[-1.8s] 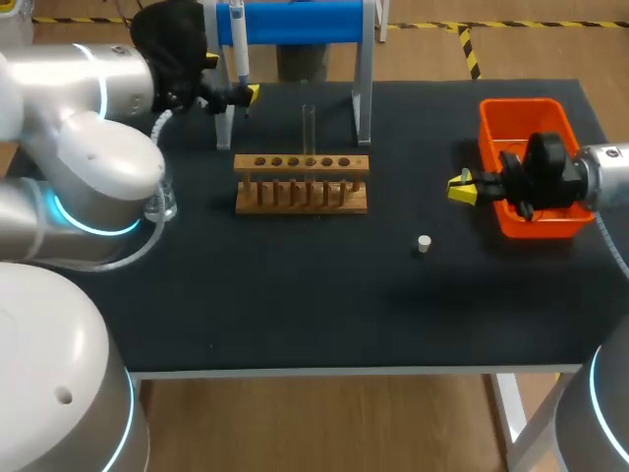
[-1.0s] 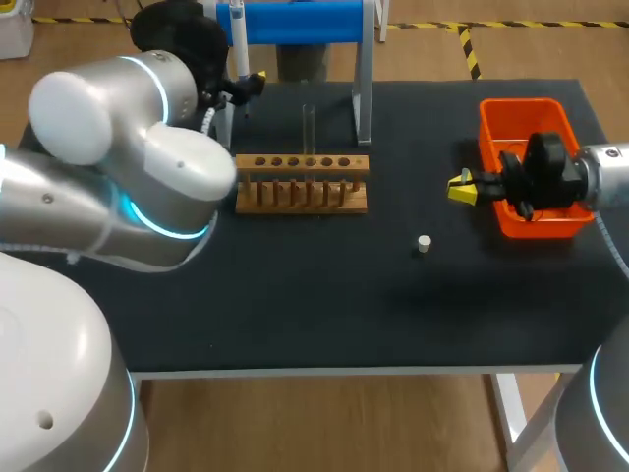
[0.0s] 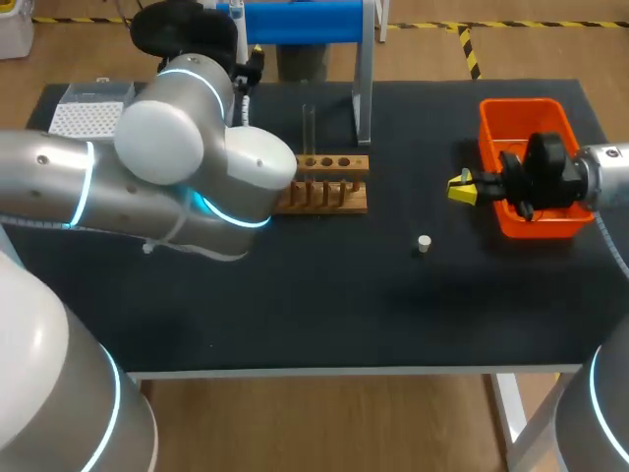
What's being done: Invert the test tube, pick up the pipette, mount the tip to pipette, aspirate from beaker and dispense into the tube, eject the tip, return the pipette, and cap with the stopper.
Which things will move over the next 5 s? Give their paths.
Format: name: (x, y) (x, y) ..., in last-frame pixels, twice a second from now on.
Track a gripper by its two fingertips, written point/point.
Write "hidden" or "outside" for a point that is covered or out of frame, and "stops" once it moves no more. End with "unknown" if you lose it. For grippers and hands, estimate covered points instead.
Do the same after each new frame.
robot's left gripper: (204, 39)/(253, 48) (204, 34)/(252, 40) (208, 34)/(255, 39) (213, 28)/(257, 32) (213, 25)/(254, 29) (212, 23)/(252, 26) (214, 24)/(251, 27) (224, 26)/(246, 27) stops

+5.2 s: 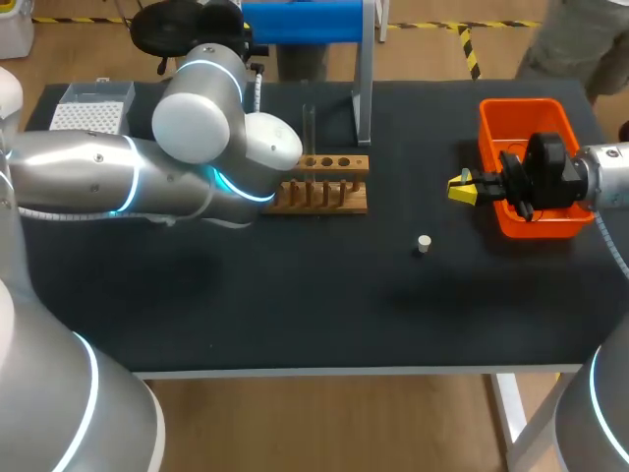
white and blue pipette: (241, 49) (240, 42) hidden (241, 21) (241, 17) (240, 21) (250, 29) (275, 38) (307, 47) (321, 51) (333, 51)
robot's left gripper: (229, 26)/(242, 26) (227, 15)/(240, 15) outside outside outside outside outside/(261, 3) outside/(288, 8) (318, 6)/(325, 16) (334, 14)/(338, 25) (342, 13)/(347, 24)

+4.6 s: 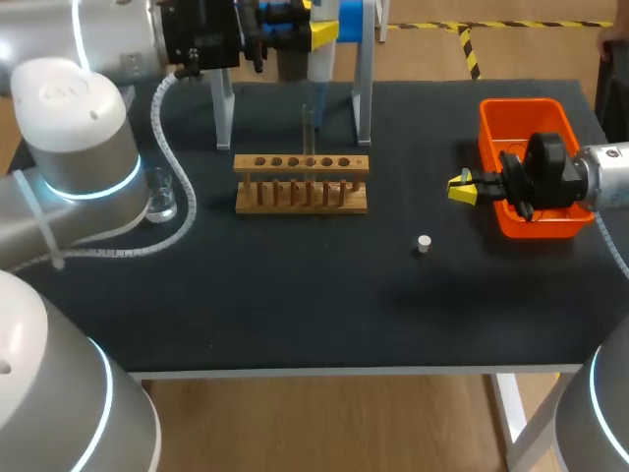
white and blue pipette: (322, 51) (335, 51) (347, 50) (349, 49) (349, 49) (348, 50) (346, 52) (344, 57) stops
translucent blue pipette tip: (461, 188) (461, 188) (461, 188) (461, 188) (461, 188) (461, 188) (461, 188) (461, 188) (461, 188) (461, 188) (437, 189)
robot's left gripper: (334, 13)/(338, 24) (346, 13)/(351, 25) (360, 9)/(366, 20) (362, 9)/(367, 21) (362, 9)/(367, 21) (368, 16)/(372, 27) (360, 14)/(363, 26) (358, 19)/(361, 30) stops
robot's right gripper: (446, 192)/(445, 189) (446, 192)/(445, 189) (446, 192)/(445, 189) (446, 192)/(445, 189) (446, 192)/(445, 189) (446, 192)/(445, 189) (446, 192)/(445, 189) (446, 192)/(445, 189) (446, 192)/(445, 189) (446, 192)/(445, 189) (432, 194)/(431, 192)

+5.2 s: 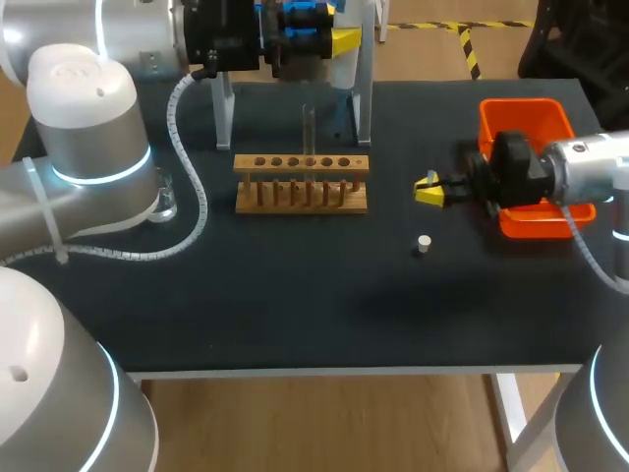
translucent blue pipette tip: (428, 190) (395, 187) (366, 185) (354, 184) (354, 184) (353, 183) (350, 181) (344, 177) (344, 171) (345, 166) (345, 165)
robot's right gripper: (413, 194)/(412, 192) (374, 193)/(373, 191) (348, 188)/(348, 185) (339, 187)/(338, 185) (338, 188)/(337, 185) (338, 187)/(337, 185) (335, 184)/(334, 181) (329, 180)/(328, 178) (327, 175)/(327, 173) stops

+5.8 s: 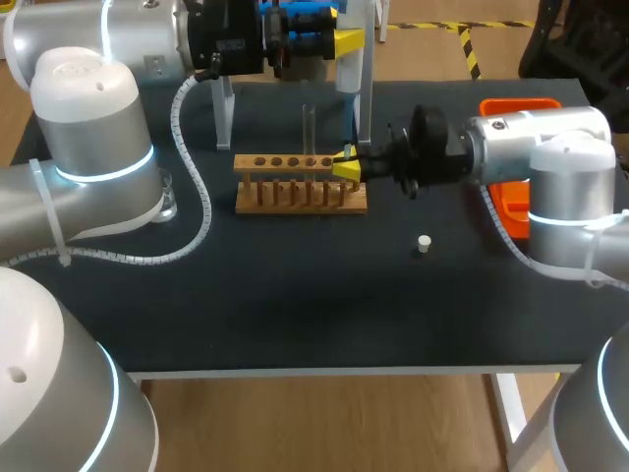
robot's right gripper: (329, 168)/(329, 165) (329, 166)/(328, 163) (328, 165)/(327, 162) (326, 162)/(326, 160) (327, 163)/(327, 160) (331, 164)/(330, 161) (329, 161)/(329, 158) (328, 153)/(327, 150) (331, 158)/(327, 143) (363, 191)/(352, 152) (378, 198)/(367, 158)

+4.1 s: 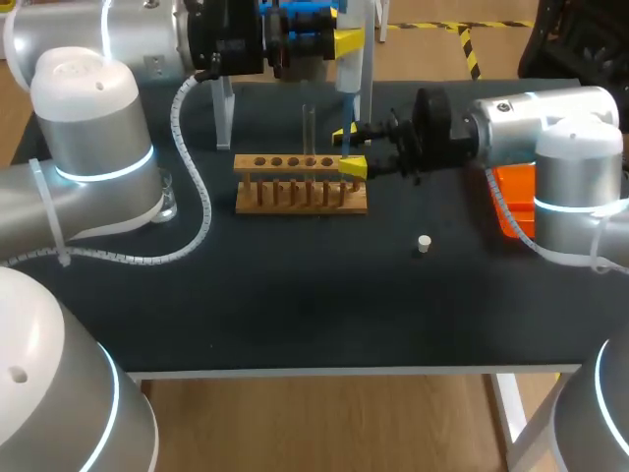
white and blue pipette: (350, 62) (350, 62) (350, 62) (332, 60) (285, 65) (233, 71) (181, 78) (155, 77) (139, 77) (134, 78) (131, 79)
translucent blue pipette tip: (345, 161) (345, 161) (345, 161) (328, 160) (287, 162) (242, 165) (197, 168) (175, 165) (160, 164) (156, 164) (153, 165)
robot's left gripper: (362, 22)/(365, 32) (362, 21)/(365, 32) (362, 21)/(365, 32) (350, 19)/(352, 29) (288, 32)/(292, 41) (232, 40)/(235, 49) (185, 48)/(189, 57) (156, 48)/(160, 57) (140, 50)/(144, 59) (132, 50)/(136, 59) (130, 51)/(134, 60)
robot's right gripper: (334, 163)/(329, 143) (371, 195)/(360, 156) (378, 198)/(367, 158) stops

